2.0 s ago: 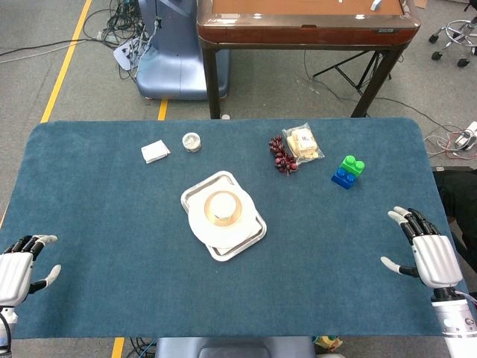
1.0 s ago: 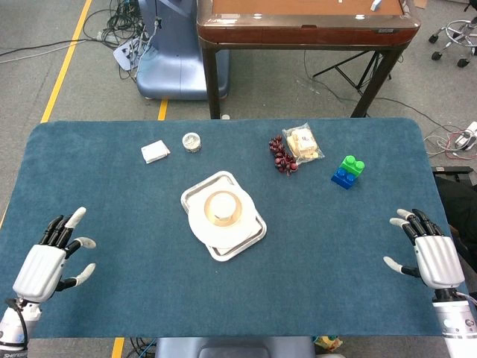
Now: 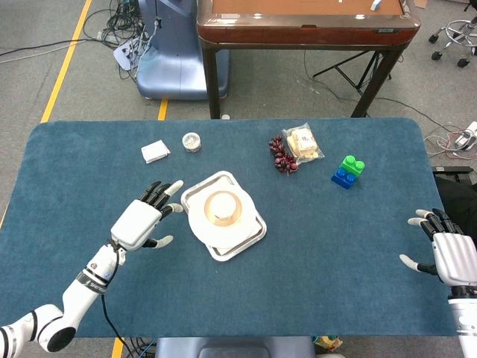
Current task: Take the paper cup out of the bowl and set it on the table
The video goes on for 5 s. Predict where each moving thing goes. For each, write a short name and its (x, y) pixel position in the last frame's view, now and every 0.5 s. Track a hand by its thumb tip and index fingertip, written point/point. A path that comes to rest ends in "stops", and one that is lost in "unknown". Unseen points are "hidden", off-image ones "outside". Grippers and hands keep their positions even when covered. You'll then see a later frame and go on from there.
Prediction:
left robot hand: (172, 237)/(182, 210) (188, 227)/(195, 204) (195, 224)/(200, 202) (203, 225)/(207, 206) (209, 222)/(212, 206) (212, 221)/(214, 207) (216, 222)/(217, 207) (220, 221)/(221, 207) stops
right robot hand: (401, 256)/(408, 222) (410, 253)/(420, 219) (411, 253)/(420, 220) stops

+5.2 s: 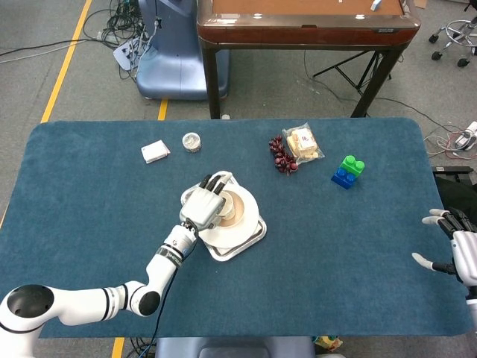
white paper cup: (221, 205) (218, 205) (212, 196) (183, 187) (154, 183) (139, 190) (139, 196) stops
left robot hand: (221, 219)/(221, 207) (222, 216)/(221, 206) (215, 209)/(218, 198) (186, 201)/(190, 187) (160, 197)/(162, 183) (144, 203)/(148, 189) (142, 208)/(148, 195) (144, 210)/(149, 194) (143, 210)/(149, 185) (124, 214)/(129, 176) (86, 222)/(84, 181)
right robot hand: (413, 254)/(423, 221) (414, 254)/(423, 221) (411, 255)/(421, 222) (410, 257)/(419, 223) (411, 257)/(420, 223) (409, 257)/(418, 223) (410, 257)/(419, 224) (410, 257)/(419, 224) (409, 257)/(418, 224) (407, 258)/(415, 224) (405, 259)/(412, 225)

